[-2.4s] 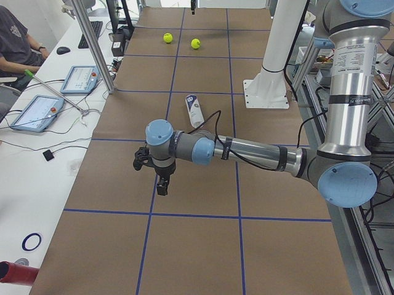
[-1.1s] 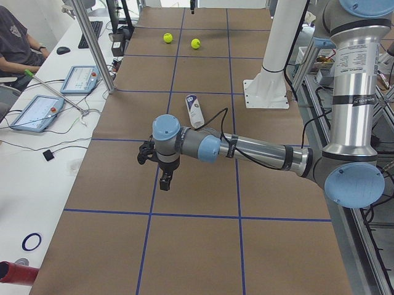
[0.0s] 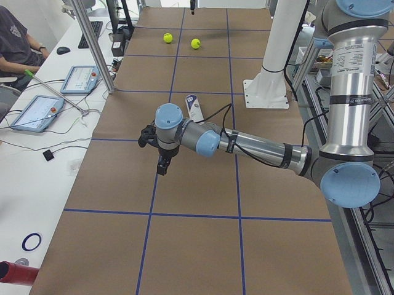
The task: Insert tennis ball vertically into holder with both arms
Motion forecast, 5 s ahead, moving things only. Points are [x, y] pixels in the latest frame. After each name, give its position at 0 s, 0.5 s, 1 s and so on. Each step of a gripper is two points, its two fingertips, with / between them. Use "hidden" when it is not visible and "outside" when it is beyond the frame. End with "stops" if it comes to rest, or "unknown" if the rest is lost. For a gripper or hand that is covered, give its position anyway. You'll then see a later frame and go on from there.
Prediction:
robot's left gripper: [164, 171]/[173, 154] [165, 157]/[175, 142] [167, 122]/[180, 112] [172, 104]/[186, 98] [178, 97]/[192, 92] [186, 94]/[199, 90] [184, 93]/[197, 89] [184, 95]/[198, 92] [184, 96]/[198, 94] [184, 98]/[198, 95] [185, 99]/[198, 97]

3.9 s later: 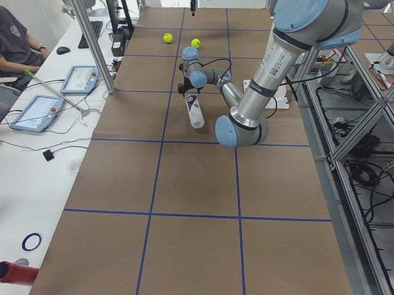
clear tennis ball can: [195, 111] [195, 111] [195, 111] [194, 109] [191, 101] [189, 93] [186, 80] [183, 70] [183, 67] [186, 69] [189, 72]
robot's left gripper: [185, 96]/[198, 93] [184, 98]/[198, 95] [185, 99]/[198, 97] [185, 100]/[198, 99] [185, 99]/[197, 98] [180, 80]/[192, 80] [178, 62]/[189, 59] [172, 51]/[183, 47] [175, 51]/[186, 46] [180, 56]/[191, 51] [181, 62]/[192, 57]

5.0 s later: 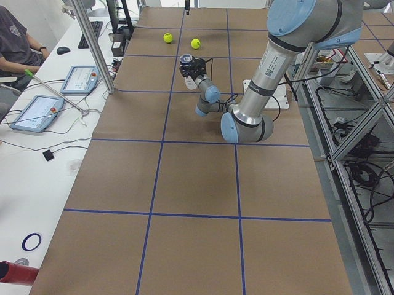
clear tennis ball can: [189, 72] [190, 73] [191, 75] [192, 76] [195, 77] stops
robot's left gripper: [182, 62]/[192, 57] [184, 63]/[195, 59] [185, 66]/[196, 62] [187, 65]/[198, 62] [189, 65]/[200, 62] [189, 65]/[202, 61] [189, 65]/[203, 61] [190, 66]/[204, 62] [191, 71]/[205, 66] stops

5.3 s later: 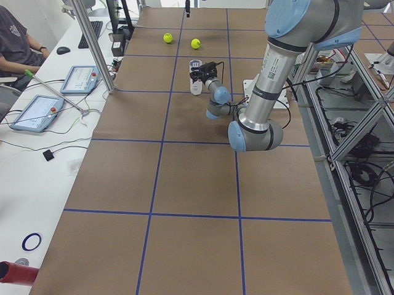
yellow tennis ball: [195, 44] [195, 44] [195, 44] [195, 44] [195, 44] [195, 44] [195, 44] [195, 44] [195, 44] [191, 44] [186, 46]
robot's right gripper: [189, 18]/[190, 14] [193, 24]/[192, 20] [196, 31]/[194, 27] [198, 34]/[196, 29] [199, 35]/[196, 30] [199, 39]/[196, 34] [198, 43]/[195, 37] [199, 45]/[196, 38] [198, 45]/[196, 41] [195, 45]/[193, 41] [188, 47]/[188, 43]

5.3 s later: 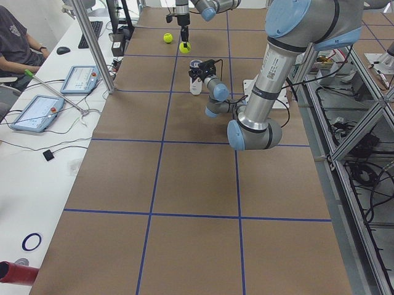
yellow tennis ball: [185, 47] [188, 50] [191, 53] [193, 61] [195, 74] [198, 88] stops
robot's right gripper: [186, 48]/[188, 45] [185, 46]/[187, 44] [190, 52]/[192, 50] [195, 56]/[197, 54] [196, 57]/[198, 54] [196, 57]/[199, 53] [194, 52]/[197, 49] [186, 42]/[188, 37] [177, 33]/[178, 28] [170, 35]/[173, 29] [169, 39]/[170, 32]

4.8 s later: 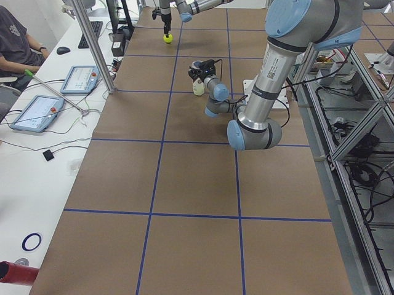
yellow tennis ball: [167, 38] [167, 38] [167, 37] [169, 36] [181, 43] [193, 49] [197, 55] [197, 59] [197, 63] hidden hidden
robot's right gripper: [169, 38]/[171, 31] [169, 40]/[170, 33] [169, 41]/[170, 35] [169, 38]/[170, 33] [183, 46]/[186, 42] [194, 52]/[198, 49] [197, 57]/[201, 54] [197, 61]/[201, 58] [196, 62]/[201, 58] [196, 61]/[201, 57] [194, 55]/[199, 51]

